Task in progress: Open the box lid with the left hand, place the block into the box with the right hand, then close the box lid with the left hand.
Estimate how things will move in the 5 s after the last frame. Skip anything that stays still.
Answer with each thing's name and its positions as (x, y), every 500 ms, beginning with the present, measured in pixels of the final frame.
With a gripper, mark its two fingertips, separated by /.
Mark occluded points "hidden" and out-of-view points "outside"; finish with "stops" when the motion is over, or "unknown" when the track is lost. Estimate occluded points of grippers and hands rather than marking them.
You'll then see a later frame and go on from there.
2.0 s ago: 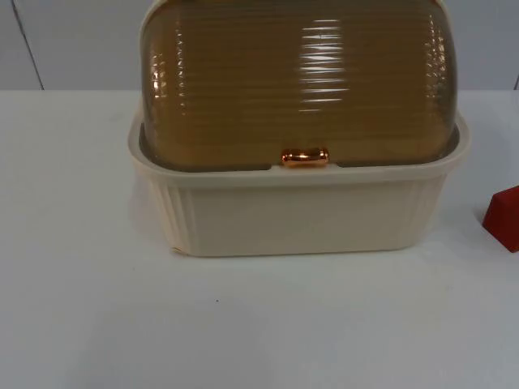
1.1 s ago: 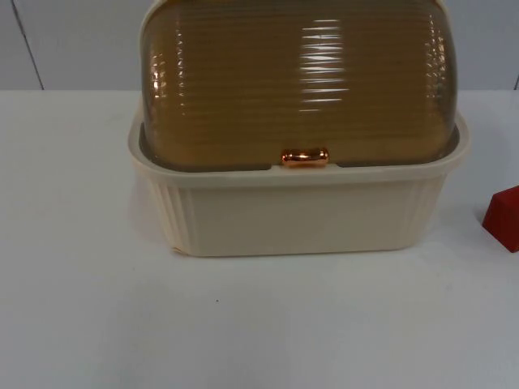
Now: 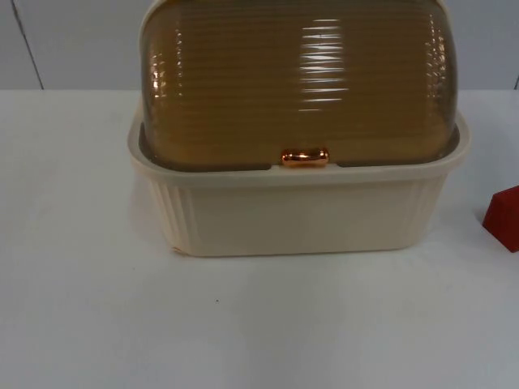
left black gripper: outside (151, 45)/(101, 0) (326, 131)/(304, 8) (344, 177)/(322, 45) (335, 186)/(307, 70) (329, 196)/(310, 119) (338, 192)/(332, 157) (319, 169)/(318, 148) (312, 166)/(312, 148) (310, 161)/(310, 144) (309, 145)/(309, 128)

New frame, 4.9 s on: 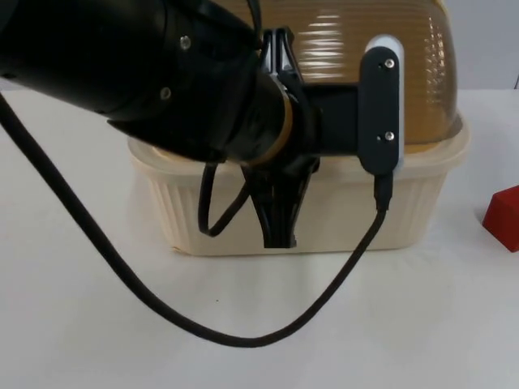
translucent brown ribbed box lid: (298, 72) (298, 69) (297, 36) (297, 17) (297, 19) (297, 20) stops
left black gripper: (311, 146)/(311, 129) (302, 140)/(302, 123) (283, 69)/(282, 51) (268, 29)/(265, 11) (266, 39)/(259, 21) outside outside outside outside outside outside

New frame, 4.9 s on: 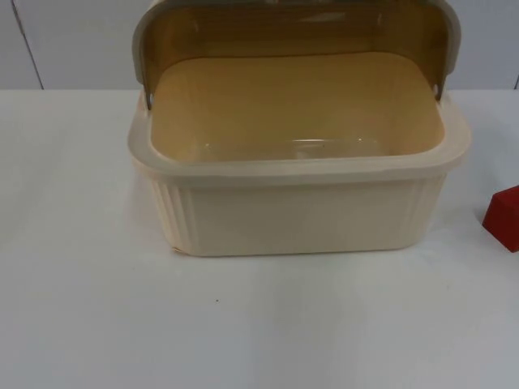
right black gripper: outside outside outside outside (493, 228)/(499, 181) (475, 224)/(480, 179) (493, 223)/(489, 190) outside outside outside outside

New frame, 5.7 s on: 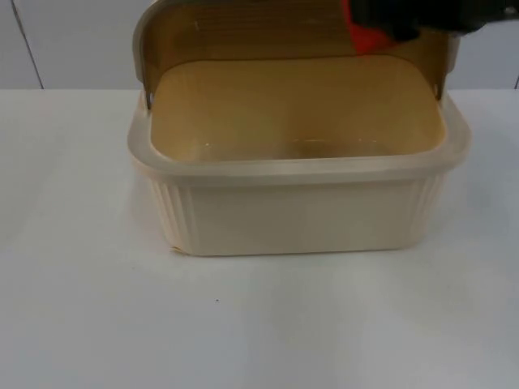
red block: (372, 20) (338, 88) (342, 92) (354, 146) (358, 172) stops
right black gripper: (357, 16)/(371, 0) (319, 100)/(339, 65) (321, 106)/(342, 68) (314, 104)/(331, 71) outside outside outside outside outside outside outside

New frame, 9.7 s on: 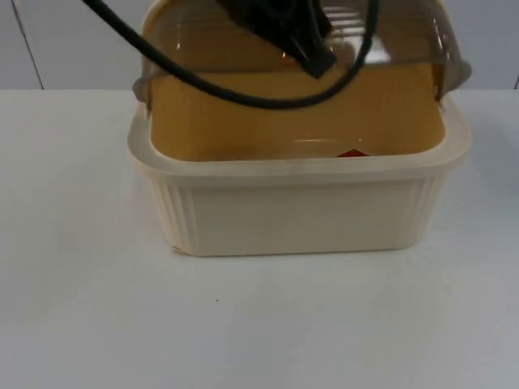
translucent brown ribbed box lid: (298, 32) (298, 63) (298, 81) stops
left black gripper: (325, 23)/(284, 0) (334, 26)/(290, 0) (332, 8)/(288, 0) outside outside outside outside outside outside outside outside

